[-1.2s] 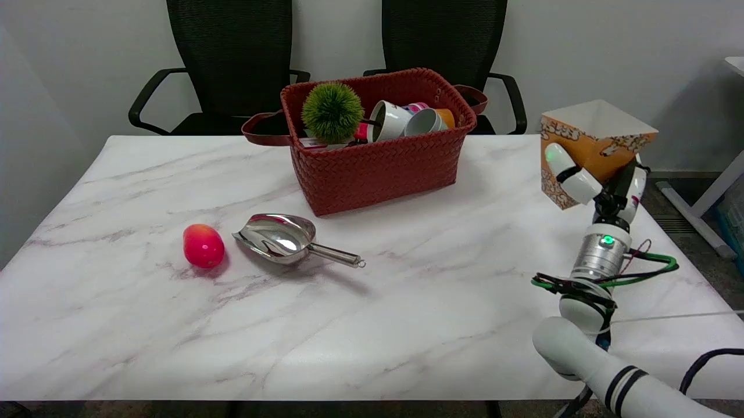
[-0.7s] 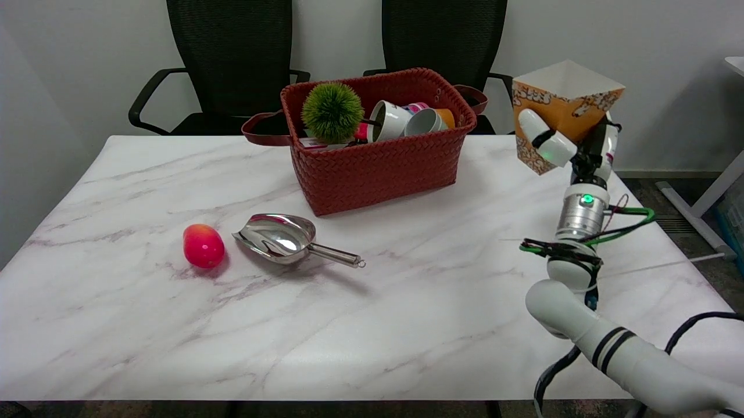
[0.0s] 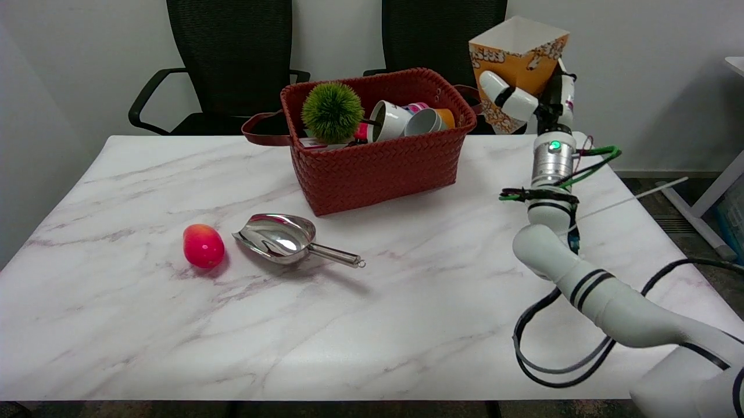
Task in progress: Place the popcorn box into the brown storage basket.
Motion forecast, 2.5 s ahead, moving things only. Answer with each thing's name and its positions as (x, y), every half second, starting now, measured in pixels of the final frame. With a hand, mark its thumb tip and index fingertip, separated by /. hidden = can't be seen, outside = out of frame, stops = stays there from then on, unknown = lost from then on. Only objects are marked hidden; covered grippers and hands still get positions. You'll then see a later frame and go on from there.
orange popcorn box: (516, 72) (479, 82) (442, 91) (426, 94) stops
white five-fingered robot hand: (485, 77)/(545, 59) (439, 65)/(493, 35) (394, 52)/(441, 11) (372, 69)/(414, 3) (367, 105)/(404, 5) (364, 127)/(399, 7)

